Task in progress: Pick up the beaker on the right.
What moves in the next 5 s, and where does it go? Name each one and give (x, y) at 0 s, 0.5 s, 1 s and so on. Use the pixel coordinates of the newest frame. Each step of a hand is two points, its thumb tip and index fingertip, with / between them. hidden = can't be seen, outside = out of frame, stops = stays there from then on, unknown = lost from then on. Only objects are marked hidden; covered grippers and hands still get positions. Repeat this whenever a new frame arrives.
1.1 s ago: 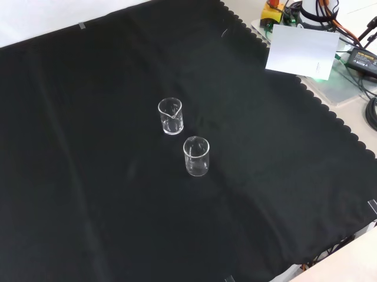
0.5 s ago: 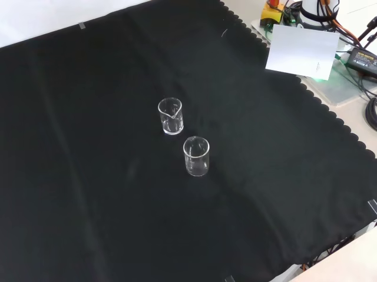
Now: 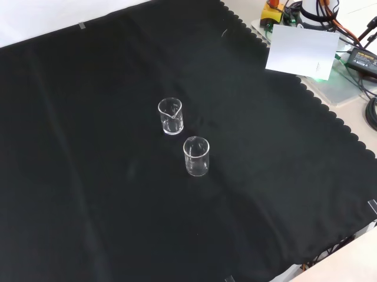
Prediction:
white robot hand: outside outside outside (178, 29)/(138, 20) (172, 47)/(129, 42) (170, 54)/(127, 49) (170, 67)/(128, 66) (174, 75)/(132, 78) (180, 81)/(138, 85) (184, 90)/(142, 94) (184, 97)/(142, 103)

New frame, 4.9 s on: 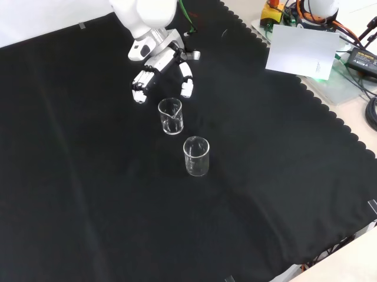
white robot hand: (184, 96)/(142, 102) (184, 100)/(143, 109) (188, 104)/(147, 116) (187, 106)/(147, 118) (186, 107)/(147, 120) (188, 110)/(151, 122) (187, 112)/(151, 124) (185, 114)/(151, 125) (184, 116)/(151, 127) (184, 117)/(155, 128) (184, 115)/(160, 125)

